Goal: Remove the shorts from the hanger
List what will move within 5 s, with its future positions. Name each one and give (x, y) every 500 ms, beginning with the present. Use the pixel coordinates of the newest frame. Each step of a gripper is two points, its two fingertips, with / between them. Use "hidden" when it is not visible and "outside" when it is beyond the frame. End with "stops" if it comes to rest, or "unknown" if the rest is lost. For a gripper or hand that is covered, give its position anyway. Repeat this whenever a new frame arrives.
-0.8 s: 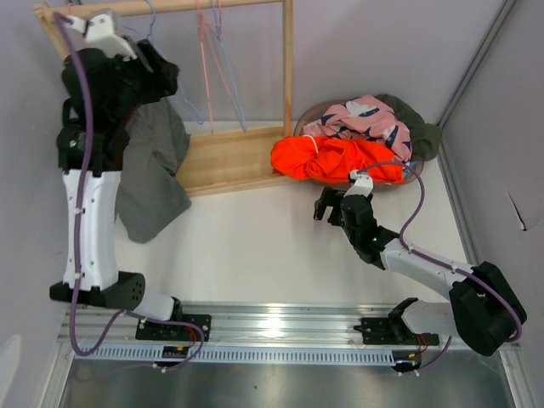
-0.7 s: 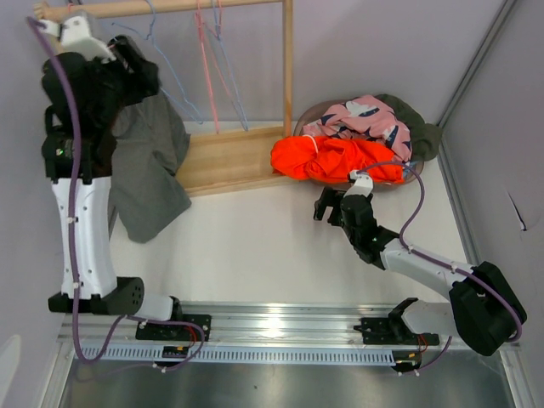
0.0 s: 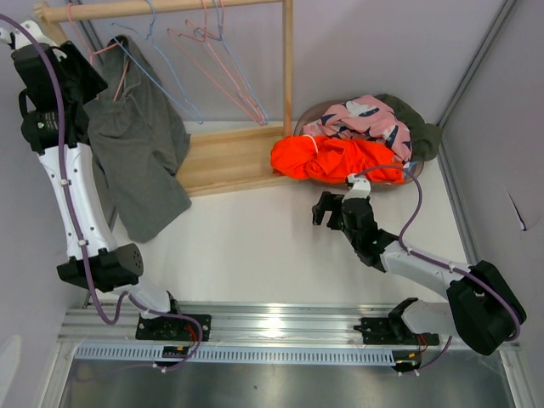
grey shorts: (139, 146) (141, 146) (146, 145) (146, 146) (153, 154) (151, 155) (172, 193) (177, 189) (175, 180) (200, 201) (260, 168)
pink wire hanger: (102, 72) (102, 72) (95, 72) (113, 78) (118, 87) (117, 100) (135, 128) (126, 126) (136, 149) (131, 140) (115, 111)
robot's left gripper: (76, 86)/(96, 73) (98, 82)/(108, 76) (109, 79)/(109, 79) (122, 72)/(122, 72) (126, 87)/(126, 87) (128, 99)/(128, 99) (140, 125)/(140, 125) (126, 110)/(126, 110) (141, 131)/(141, 131) (134, 132)/(134, 132) (121, 104)/(121, 104)
robot's right gripper: (314, 207)/(341, 209) (316, 206)/(342, 209) (317, 206)/(343, 208) (282, 206)/(310, 200) (139, 191)/(173, 166) (137, 192)/(140, 190) (184, 258)/(185, 257) (197, 260)/(198, 260) (189, 220)/(190, 220) (222, 181)/(222, 180) (286, 133)/(287, 133)

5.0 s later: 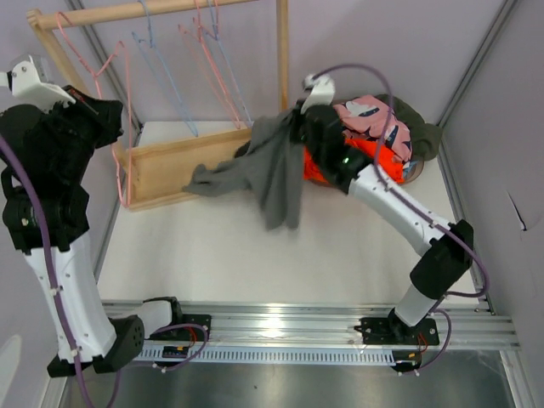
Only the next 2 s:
grey shorts: (262, 167) (343, 108) (335, 130) (335, 134) (333, 134)
pink wire hanger: (115, 110) (115, 98) (125, 79) (135, 75) (130, 78)
robot's left gripper: (119, 102)/(119, 102) (116, 77)/(116, 77) (126, 60)/(126, 60) (135, 76)/(140, 73) (125, 94)/(150, 83)
robot's right gripper: (293, 118)/(294, 118) (390, 38)/(390, 38) (338, 158)/(362, 166) (302, 174)/(327, 177) (309, 173)/(337, 176)

